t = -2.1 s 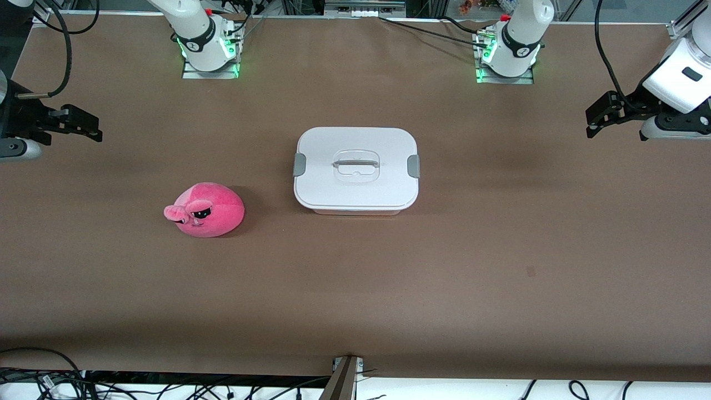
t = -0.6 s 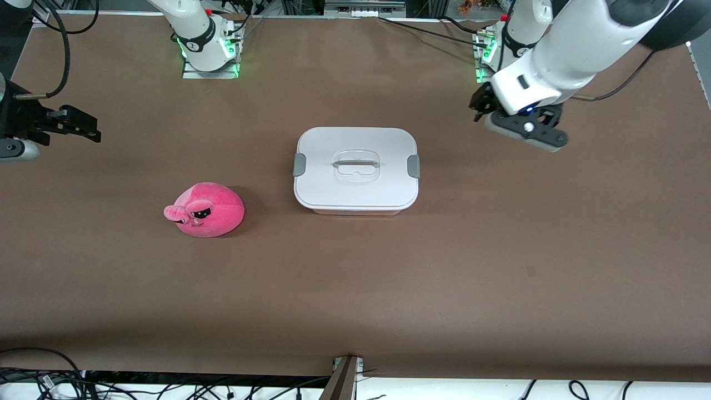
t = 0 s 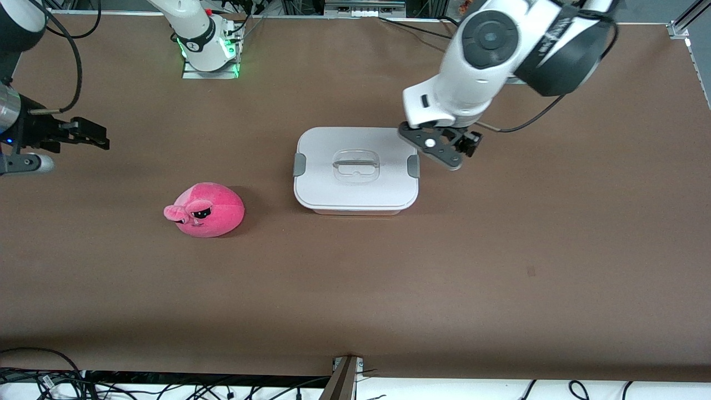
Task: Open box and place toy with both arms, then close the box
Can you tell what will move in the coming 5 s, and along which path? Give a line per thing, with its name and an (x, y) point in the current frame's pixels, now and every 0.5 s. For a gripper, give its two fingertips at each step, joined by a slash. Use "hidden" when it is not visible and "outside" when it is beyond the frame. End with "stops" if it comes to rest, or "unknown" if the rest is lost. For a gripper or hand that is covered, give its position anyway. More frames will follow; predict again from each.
white box lid with grey clips: (357, 168) (357, 168) (357, 168) (357, 168) (357, 168) (356, 167) (377, 164) (412, 163) (472, 179) (514, 194) (521, 197)
pink plush toy: (207, 210) (207, 210) (207, 210) (207, 210) (207, 210) (210, 211) (219, 204) (230, 193) (264, 174) (295, 162) (307, 165)
robot's left gripper: (420, 130)/(454, 151) (390, 134)/(414, 163) (369, 141)/(380, 173) (358, 147)/(365, 178) (352, 151)/(356, 168) (353, 159)/(353, 161) (354, 145)/(354, 147) (404, 150)/(405, 152) (491, 167)/(493, 170) (521, 181)/(522, 184) (519, 182)/(520, 185)
robot's right gripper: (61, 148)/(106, 145) (76, 157)/(120, 154) (128, 179)/(166, 172) (163, 199)/(197, 192) (171, 203)/(203, 197) (184, 209)/(206, 204) (199, 210)/(203, 209) (211, 191)/(214, 189) (260, 163)/(261, 160) (298, 146)/(299, 143) (307, 155)/(308, 152)

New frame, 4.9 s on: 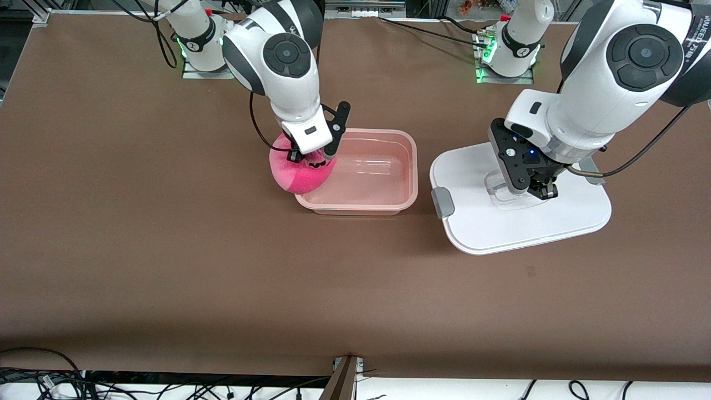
white box lid with grey clips: (521, 197) (519, 197) (483, 189) (435, 181) (387, 173) (350, 168) (353, 171) stops
pink plush toy: (301, 163) (344, 179) (353, 176) hidden hidden hidden hidden hidden hidden hidden hidden
robot's left gripper: (519, 182)/(520, 185) (518, 183)/(519, 186) (487, 178)/(488, 181) (395, 163)/(395, 165) (358, 165)/(358, 167) (348, 160)/(348, 162) (352, 163)/(352, 166) (354, 163)/(354, 165) stops
robot's right gripper: (304, 154)/(305, 151) (327, 163)/(342, 144) (239, 197)/(274, 175) (146, 196)/(187, 185) (79, 178)/(122, 173) (32, 148)/(77, 148) (38, 138)/(84, 137) (42, 124)/(88, 122) (48, 127)/(93, 125) stops

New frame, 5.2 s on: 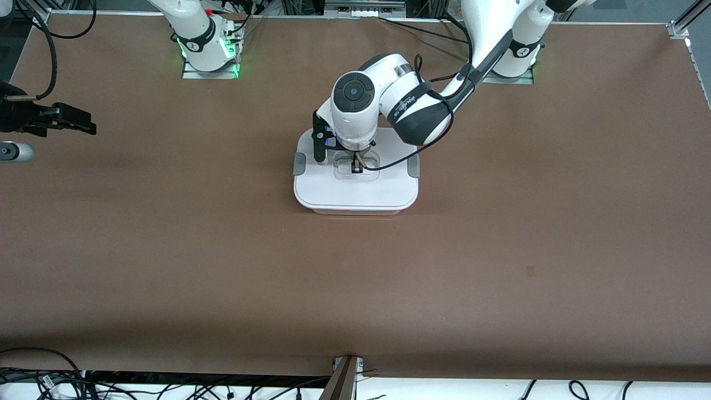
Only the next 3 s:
robot's left gripper: (356, 155)/(357, 161) (375, 150)/(380, 179) (451, 167)/(474, 202) (508, 167)/(551, 187) (578, 163)/(625, 164) (578, 153)/(621, 150) (587, 157)/(629, 154)

